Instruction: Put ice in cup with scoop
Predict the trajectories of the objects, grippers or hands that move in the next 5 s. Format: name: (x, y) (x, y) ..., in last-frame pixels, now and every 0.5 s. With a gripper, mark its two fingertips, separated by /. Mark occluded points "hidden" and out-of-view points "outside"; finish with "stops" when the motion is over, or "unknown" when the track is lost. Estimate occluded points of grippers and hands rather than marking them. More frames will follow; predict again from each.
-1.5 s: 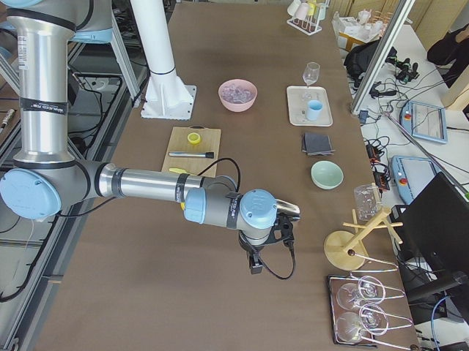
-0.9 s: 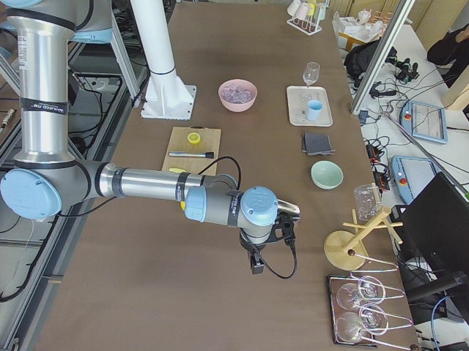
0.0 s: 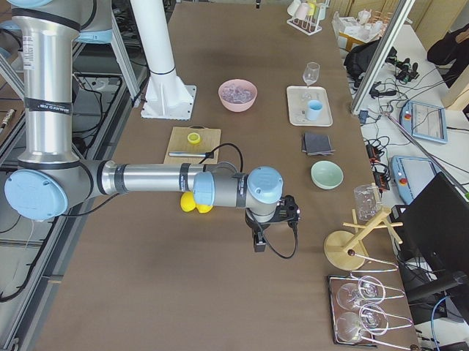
metal scoop: (277, 211) (277, 211) (277, 211) (277, 211) (277, 211) (277, 211) (277, 198) (276, 185) (277, 166) (278, 135) (271, 116)
robot's left gripper: (259, 4)/(257, 10) (263, 18)/(258, 22) (264, 35)/(255, 38) (256, 57)/(243, 57) (245, 71)/(231, 70) (251, 75)/(236, 74) (252, 81)/(237, 81) (252, 88)/(237, 88) (249, 92)/(235, 91) stops
robot's right gripper: (254, 219)/(257, 245) (257, 184)/(257, 206) (256, 199)/(258, 220) (258, 200)/(260, 220) (255, 197)/(256, 216) (251, 199)/(253, 217) (250, 205)/(251, 215) (249, 201)/(249, 206) (249, 170)/(249, 174) (253, 146)/(255, 150) (253, 134)/(257, 136)

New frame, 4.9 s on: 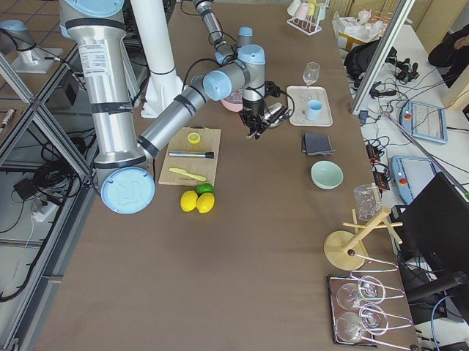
metal scoop: (273, 118) (258, 106) (244, 94) (235, 87) (237, 89) (237, 91) stops
robot's right gripper: (253, 136)/(257, 138) (245, 120)/(249, 121) (232, 110)/(237, 111) (229, 102)/(234, 103) (232, 100)/(237, 101) (234, 99)/(239, 100) (231, 99)/(236, 100) (231, 100)/(236, 101) (230, 100)/(235, 101) (231, 100)/(236, 101) (234, 101)/(239, 101)

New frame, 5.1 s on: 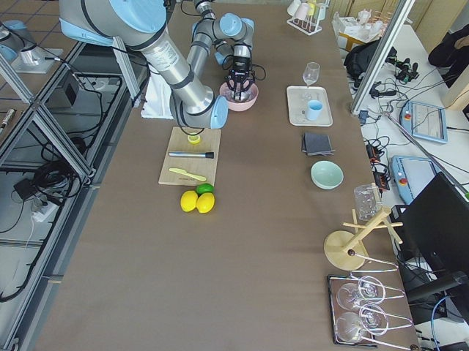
metal scoop: (240, 94) (240, 93) (240, 92) (241, 92) (241, 91) (241, 91) (240, 90) (239, 88) (241, 87) (242, 86) (254, 90)
clear ice cube: hidden hidden hidden hidden hidden (259, 88) (269, 91) (282, 94) (282, 94) (282, 94) hidden
robot's right gripper: (235, 101)/(239, 101) (235, 103)/(239, 104) (234, 103)/(238, 104) (233, 106)/(237, 107) (233, 107)/(237, 108) (233, 105)/(237, 106) (232, 104)/(236, 104) (231, 103)/(234, 104) (229, 102)/(233, 103) (229, 101)/(233, 102) (244, 104)/(248, 106)

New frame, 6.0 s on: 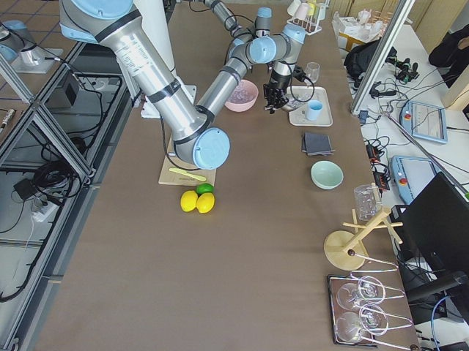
metal scoop: (289, 105) (294, 103) (299, 101) (302, 100) (303, 100) (302, 99) (302, 97) (301, 94) (299, 92) (300, 99) (300, 109)
robot's left gripper: (268, 76)/(253, 75) (272, 70)/(257, 70) (273, 67)/(259, 66) (277, 61)/(263, 61) (276, 51)/(263, 53) (276, 46)/(264, 49) (282, 29)/(272, 34) (274, 13)/(267, 18) (263, 0)/(259, 6) outside/(257, 3) outside/(256, 2)
robot's right gripper: (268, 111)/(271, 113) (278, 106)/(280, 109) (283, 104)/(286, 107) (283, 103)/(286, 106) (283, 102)/(286, 104) (285, 99)/(287, 101) (285, 99)/(287, 101) (284, 94)/(287, 96) (283, 93)/(286, 95) (284, 97)/(287, 99) (277, 109)/(280, 111)

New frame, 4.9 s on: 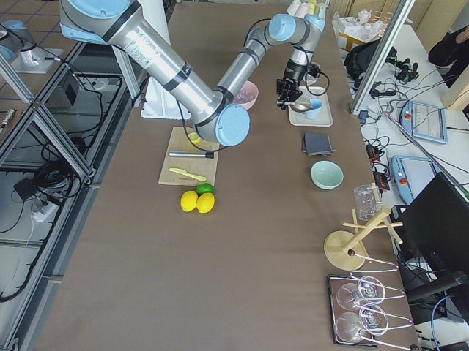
metal scoop: (301, 106) (292, 134) (282, 162) (276, 174) (271, 183) (266, 188) stops
robot's right gripper: (279, 107)/(282, 109) (263, 131)/(266, 133) (254, 165)/(256, 168) (253, 183)/(253, 187) (246, 182)/(246, 185) (240, 185)/(240, 188) (242, 185)/(241, 191) (250, 173)/(249, 187) (268, 164)/(264, 183) (262, 195)/(263, 220) (245, 229)/(245, 257)

